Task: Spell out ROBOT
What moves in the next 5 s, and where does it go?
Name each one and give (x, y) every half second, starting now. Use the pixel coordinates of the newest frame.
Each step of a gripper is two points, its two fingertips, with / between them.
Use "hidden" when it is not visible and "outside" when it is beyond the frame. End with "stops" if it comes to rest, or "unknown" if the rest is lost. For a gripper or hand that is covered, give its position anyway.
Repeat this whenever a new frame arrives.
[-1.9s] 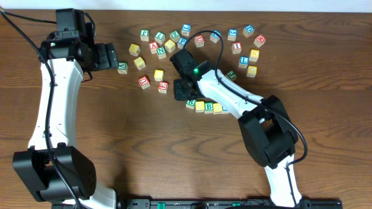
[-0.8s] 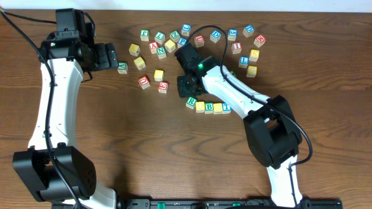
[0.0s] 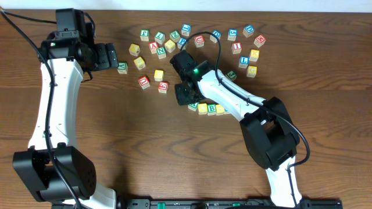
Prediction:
robot's right gripper: (187, 98)/(187, 98) (188, 97)/(189, 96) (194, 95)/(194, 95) (193, 101)/(193, 101) (196, 98)/(197, 97) (233, 90)/(235, 90) (244, 96)/(246, 96) (238, 105)/(240, 105) (233, 109)/(234, 109) (232, 100)/(239, 99) (245, 77)/(275, 76)

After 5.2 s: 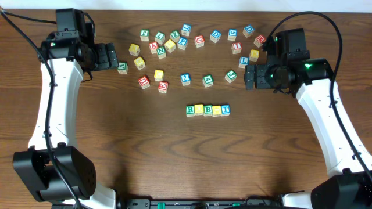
robot's left gripper: (83, 62)/(113, 58) (83, 62)/(113, 58) (83, 62)/(113, 58) (83, 62)/(113, 58) (83, 63)/(113, 59) (83, 62)/(113, 58) (83, 62)/(113, 59) (83, 62)/(113, 59) (83, 62)/(113, 59) (64, 45)/(98, 40) (65, 81)/(101, 76)
robot's right gripper: (246, 77)/(275, 76) (246, 77)/(275, 76) (255, 83)/(287, 81) (270, 85)/(305, 84) (269, 112)/(301, 111) (263, 119)/(293, 118) stops

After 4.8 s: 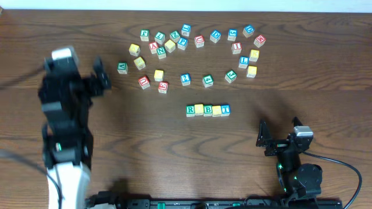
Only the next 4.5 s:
robot's left gripper: (63, 67)/(98, 61) (68, 98)/(104, 93) (83, 108)/(117, 106) (95, 119)/(126, 117) stops

